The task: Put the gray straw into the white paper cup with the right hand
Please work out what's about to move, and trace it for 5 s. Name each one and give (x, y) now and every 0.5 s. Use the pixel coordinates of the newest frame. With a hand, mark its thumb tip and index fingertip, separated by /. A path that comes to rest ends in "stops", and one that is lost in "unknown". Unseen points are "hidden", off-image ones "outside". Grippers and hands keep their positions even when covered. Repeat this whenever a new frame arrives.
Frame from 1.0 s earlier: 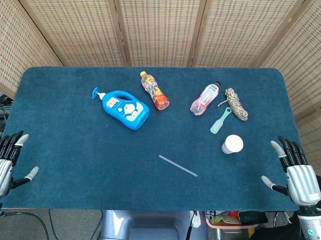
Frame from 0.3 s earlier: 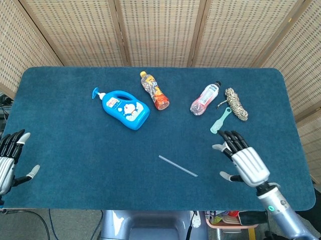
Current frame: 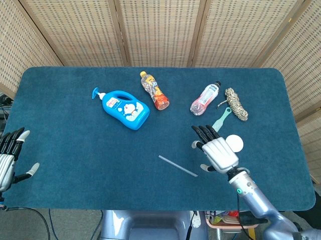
gray straw: (178, 166) (178, 166) (178, 166) (178, 166) (177, 169) (176, 178) (177, 182) (177, 181) (176, 177) (174, 160) (195, 136)
right robot hand: (201, 166)/(193, 146) (173, 164)/(170, 152) (170, 164)/(168, 154) (168, 166)/(166, 155) (167, 172)/(165, 163) (167, 185)/(162, 178) (167, 187)/(163, 180) (167, 185)/(163, 180) (166, 182)/(163, 178) (165, 164)/(164, 160) (189, 135)/(190, 131)

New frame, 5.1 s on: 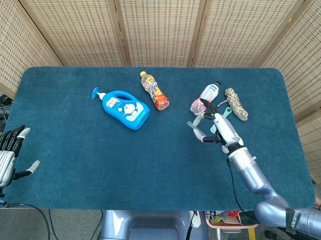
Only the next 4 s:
gray straw: (199, 131) (235, 127) (234, 132) (231, 134) (231, 135) (229, 138) stops
right robot hand: (194, 130)/(195, 125) (234, 122)/(235, 119) (232, 128)/(233, 125) (229, 129)/(230, 126) (229, 131)/(229, 128) (227, 136)/(228, 131) (227, 141)/(232, 123) (238, 150)/(244, 118) (250, 163)/(253, 127)

